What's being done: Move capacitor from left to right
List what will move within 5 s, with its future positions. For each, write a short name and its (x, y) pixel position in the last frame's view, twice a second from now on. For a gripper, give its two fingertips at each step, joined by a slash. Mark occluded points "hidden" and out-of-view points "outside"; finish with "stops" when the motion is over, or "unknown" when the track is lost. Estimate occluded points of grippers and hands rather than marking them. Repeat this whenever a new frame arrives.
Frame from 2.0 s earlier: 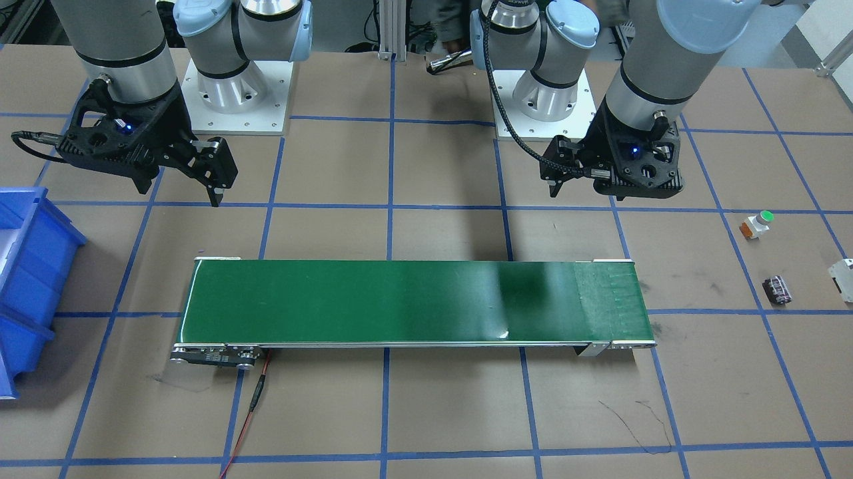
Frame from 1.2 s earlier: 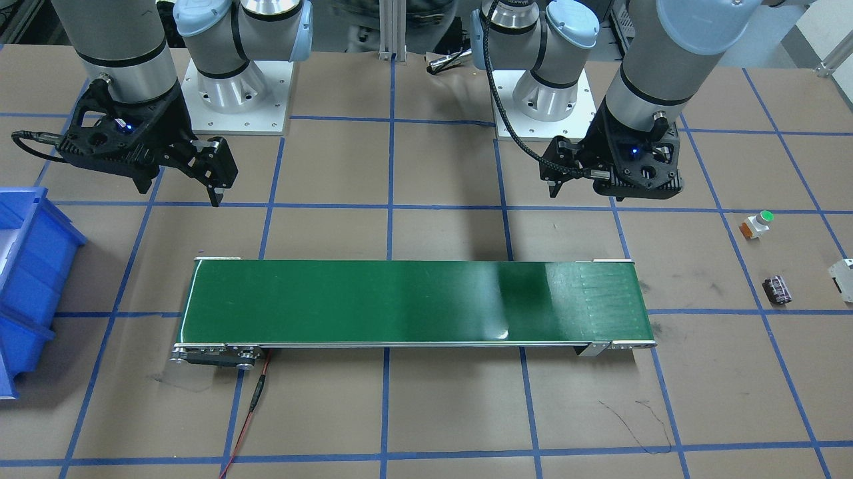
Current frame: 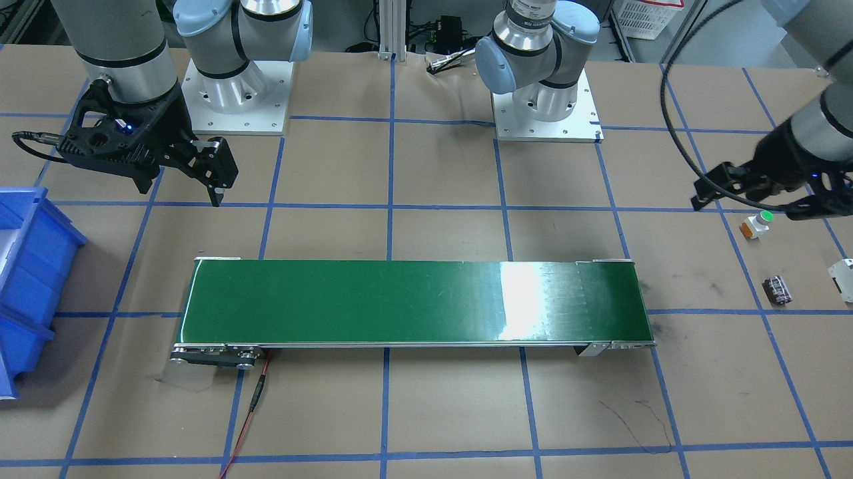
robot's left gripper: (746, 201)/(696, 206) (841, 211)/(789, 219) (848, 251)/(796, 255) (834, 280)/(785, 284) (821, 289)/(777, 295) (809, 295)/(770, 300) (790, 292)/(755, 296) (784, 279)/(746, 280) (777, 262)/(740, 262) (801, 268)/(761, 270) (811, 290)/(774, 292)

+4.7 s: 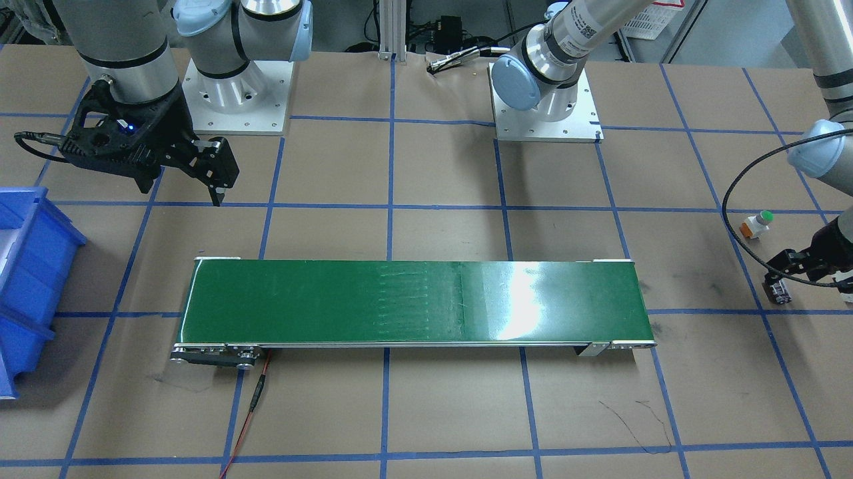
dark cylindrical capacitor: (777, 290) (777, 290) (777, 290) (777, 290) (777, 290) (777, 290) (785, 286) (758, 288) (706, 294) (660, 300) (648, 308)
robot's left gripper: (807, 277)/(768, 279) (809, 294)/(773, 297) (803, 299)/(768, 302) (794, 301)/(763, 303) (791, 300)/(764, 302) (787, 296)/(772, 297) (796, 290)/(780, 292) (807, 299)/(787, 300) (745, 319)/(724, 316) (666, 307)/(646, 303) (648, 312)/(630, 312)

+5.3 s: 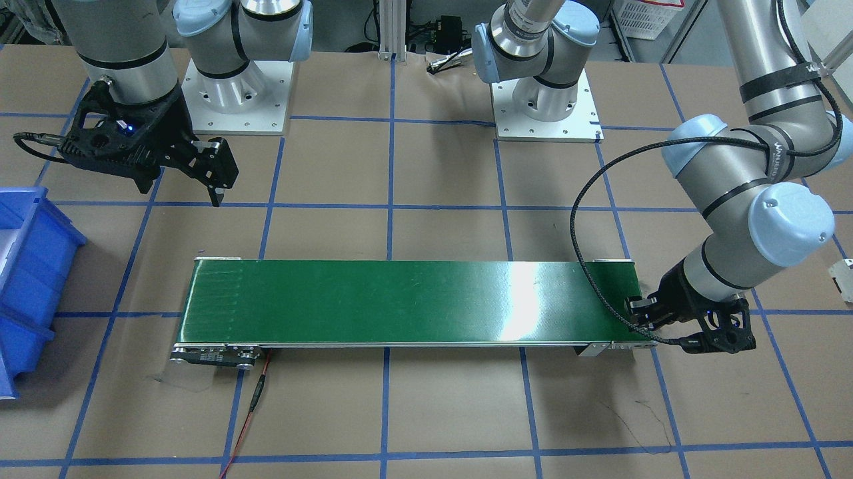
dark cylindrical capacitor: (641, 313) (629, 302) (622, 299) (612, 298) (593, 300) (574, 301) (557, 301) (542, 301) (525, 301) (506, 301) (487, 301)
robot's left gripper: (648, 324)/(630, 326) (637, 311)/(620, 313) (638, 309)/(620, 311) (666, 312)/(618, 318) (705, 322)/(652, 330) (737, 309)/(682, 319) (743, 291)/(686, 301) (728, 262)/(670, 270) (676, 232)/(620, 235) (661, 222)/(606, 222) (660, 223)/(605, 223)
robot's right gripper: (216, 201)/(151, 189) (216, 201)/(151, 189) (216, 201)/(151, 189) (216, 201)/(151, 189) (218, 201)/(153, 189) (226, 209)/(162, 200) (240, 236)/(177, 232) (263, 261)/(204, 261) (279, 265)/(222, 266) (296, 264)/(245, 265) (302, 279)/(253, 279)

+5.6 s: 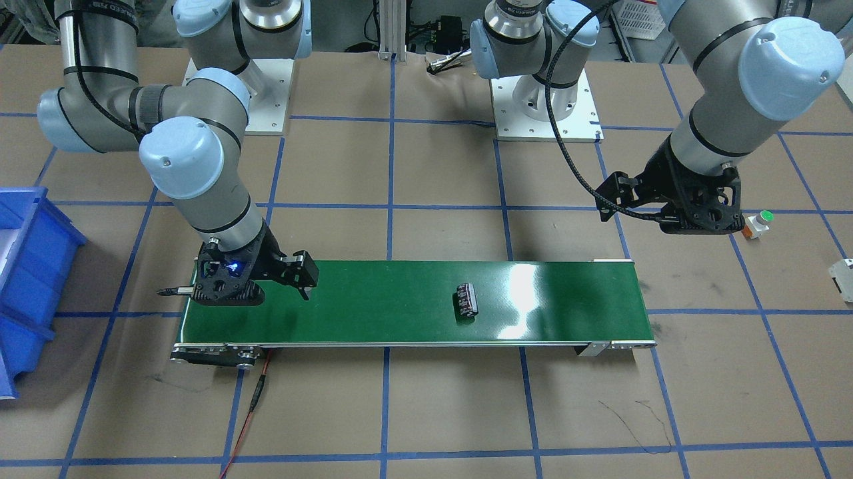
dark cylindrical capacitor: (467, 301) (446, 301) (426, 301) (407, 301) (387, 301) (367, 301) (348, 301) (329, 301) (310, 301) (274, 299) (228, 296)
robot's right gripper: (305, 294)/(256, 294) (304, 295)/(255, 295) (305, 295)/(255, 295) (312, 300)/(263, 301) (326, 298)/(278, 300) (324, 295)/(277, 296) (325, 295)/(278, 295) (325, 298)/(273, 298) (322, 295)/(276, 294) (311, 291)/(280, 290) (272, 293)/(252, 292)

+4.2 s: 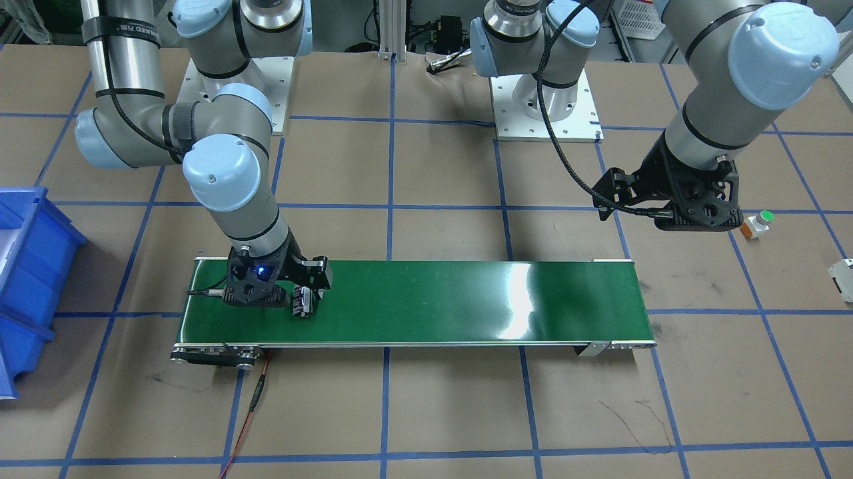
dark cylindrical capacitor: (303, 301) (256, 298) (210, 295) (81, 264) hidden hidden hidden hidden hidden hidden hidden
robot's right gripper: (318, 293)/(276, 292) (298, 295)/(279, 294) (243, 289)/(222, 288) (95, 253)/(69, 249) outside outside outside outside outside outside outside

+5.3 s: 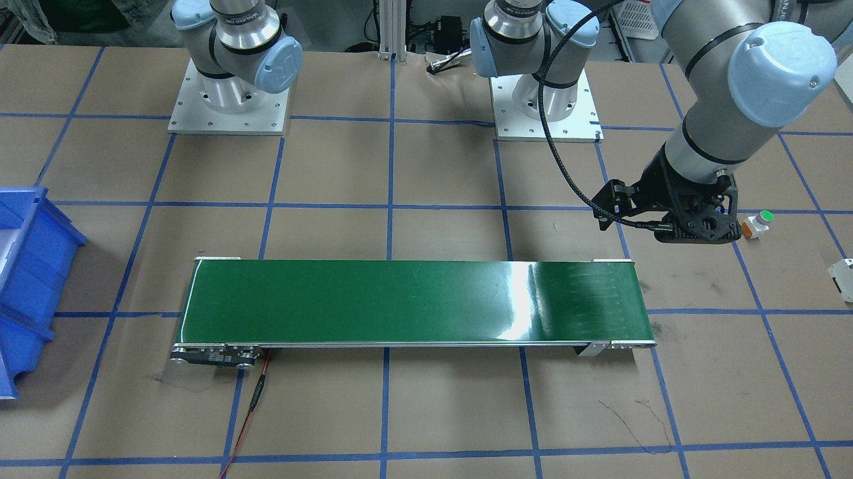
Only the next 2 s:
robot's right gripper: outside (44, 227)/outside (167, 220)/(100, 209) (231, 216)/(166, 205) (234, 215)/(170, 205)

